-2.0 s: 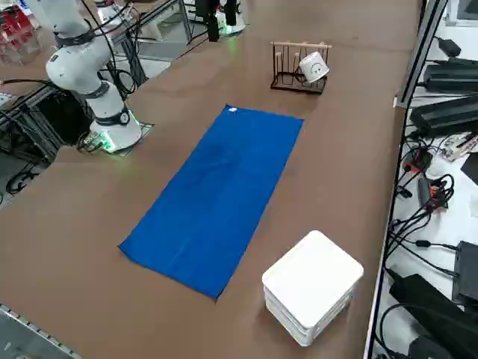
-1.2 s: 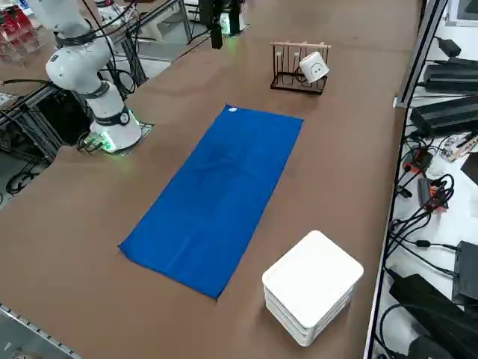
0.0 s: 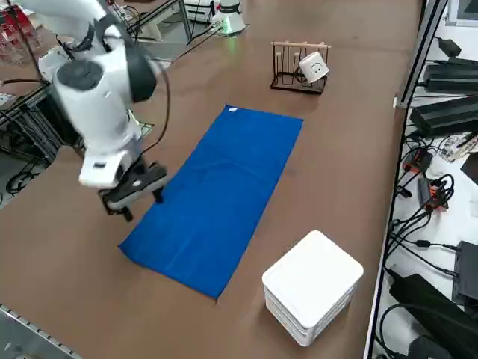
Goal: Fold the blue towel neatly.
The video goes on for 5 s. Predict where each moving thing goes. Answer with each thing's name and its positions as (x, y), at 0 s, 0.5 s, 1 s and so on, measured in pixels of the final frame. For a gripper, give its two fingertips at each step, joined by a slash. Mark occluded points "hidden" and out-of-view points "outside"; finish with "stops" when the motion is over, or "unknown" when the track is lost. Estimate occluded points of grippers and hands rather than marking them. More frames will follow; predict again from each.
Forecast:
blue towel: (216, 199) (216, 199) (216, 199) (216, 199) (216, 199) (216, 199) (218, 198) (222, 195) (226, 193) (230, 185) (235, 175)
gripper: (128, 219)/(159, 201) (117, 230)/(147, 216) (116, 240)/(145, 227) (111, 251)/(139, 238) (114, 252)/(139, 240) (122, 250)/(133, 244) (125, 249)/(126, 249) (134, 237)/(134, 237) (174, 201)/(174, 201) (205, 165)/(205, 165) (222, 142)/(223, 141)

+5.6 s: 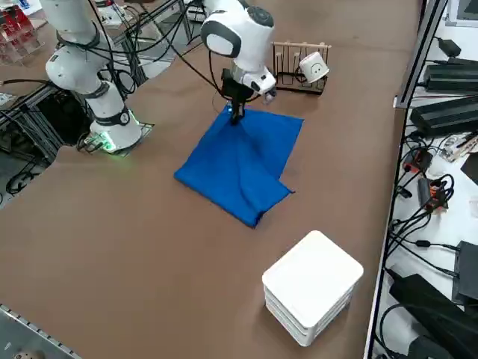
blue towel: (240, 163) (242, 158) (243, 154) (243, 150) (244, 148) (244, 146) (245, 144) stops
gripper: (233, 123)/(232, 123) (234, 113)/(234, 112) (230, 109)/(230, 109) (231, 104)/(231, 103) (231, 103)/(231, 102) (230, 100)/(230, 100) (231, 99)/(231, 99) (231, 100)/(231, 100) (230, 99)/(230, 99) (228, 99)/(227, 98) (230, 101)/(227, 94)

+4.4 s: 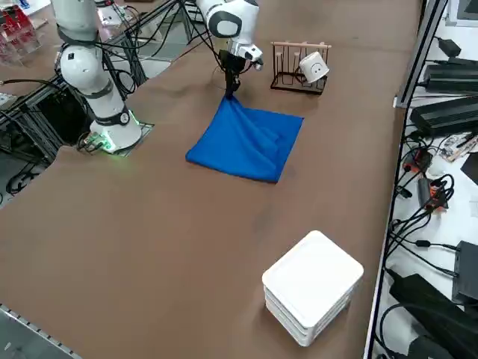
gripper: (228, 99)/(228, 98) (229, 101)/(227, 96) (239, 91)/(239, 80) (259, 105)/(264, 92) (269, 120)/(276, 109) (268, 128)/(279, 118) (268, 135)/(279, 126) (270, 135)/(281, 126) (270, 137)/(281, 128) (269, 140)/(280, 132) (269, 140)/(280, 133)

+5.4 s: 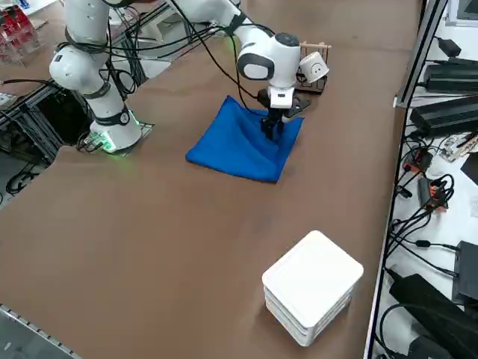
gripper: (269, 140)/(278, 134) (269, 140)/(277, 135) (272, 138)/(274, 137) (273, 137)/(273, 137) (275, 133)/(276, 133) (283, 121)/(283, 121) (290, 109)/(290, 108) (295, 107)/(295, 107) (300, 107)/(300, 106) (298, 111)/(303, 106) (297, 107)/(308, 94)

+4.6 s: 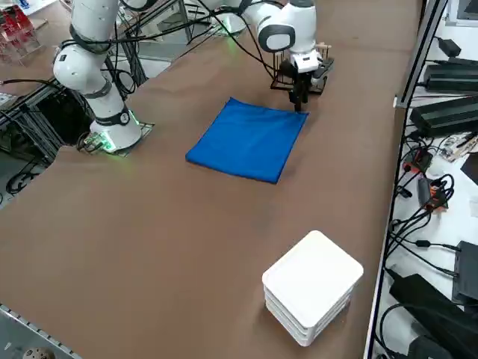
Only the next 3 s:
gripper: (298, 111)/(305, 103) (297, 102)/(308, 90) (291, 88)/(300, 75) (276, 95)/(283, 80) (252, 89)/(262, 72) (237, 61)/(249, 44) (218, 40)/(232, 24)

